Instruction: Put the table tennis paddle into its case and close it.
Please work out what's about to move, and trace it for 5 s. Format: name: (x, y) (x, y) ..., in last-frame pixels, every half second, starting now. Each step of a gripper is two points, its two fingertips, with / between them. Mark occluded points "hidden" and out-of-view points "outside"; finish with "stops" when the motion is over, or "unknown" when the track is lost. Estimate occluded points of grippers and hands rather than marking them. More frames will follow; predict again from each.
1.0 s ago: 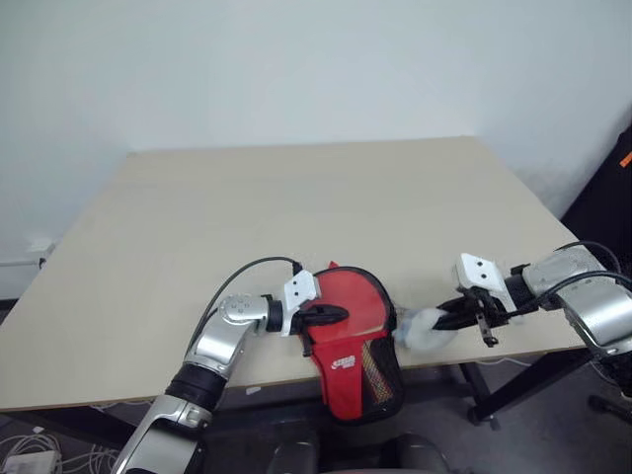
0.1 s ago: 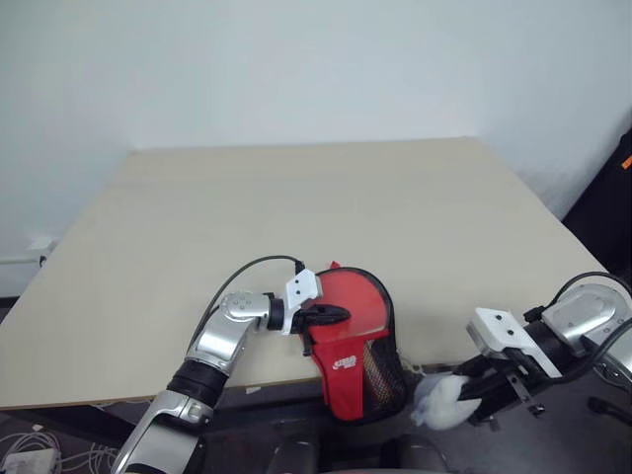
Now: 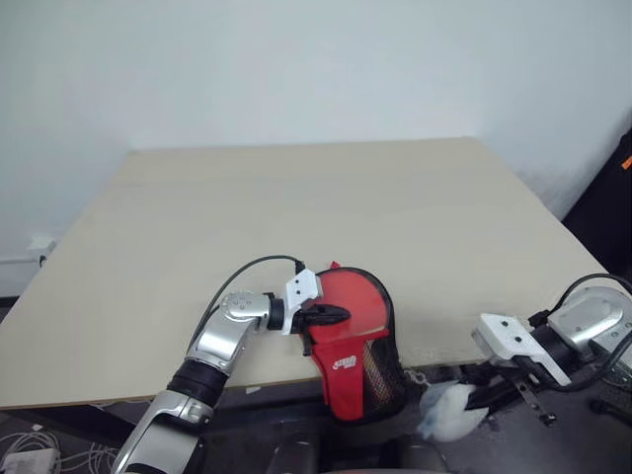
red paddle case: (353, 341) (354, 341) (355, 341) (355, 341) (351, 339) (348, 338) (344, 337) (362, 291) (372, 270) stops
blue and white plush keychain: (450, 412) (447, 436) (440, 446) (421, 430) (402, 420) (394, 419) (397, 427) (407, 396) (408, 380) stops
left gripper: (351, 315)/(346, 311) (351, 315)/(346, 311) (352, 315)/(347, 311) (353, 314)/(348, 309) (337, 311)/(322, 290) (309, 301)/(287, 272) (290, 293)/(267, 266) (289, 294)/(264, 271) (290, 295)/(263, 273) (273, 308)/(245, 285) (251, 318)/(221, 296)
right gripper: (464, 408)/(454, 386) (462, 436)/(448, 414) (462, 450)/(438, 409) (425, 348)/(418, 304) (380, 276)/(398, 252) (359, 277)/(379, 264) (353, 278)/(363, 274) (377, 250)/(382, 244) (393, 239)/(394, 228) (393, 240)/(408, 228) (389, 242)/(414, 226)

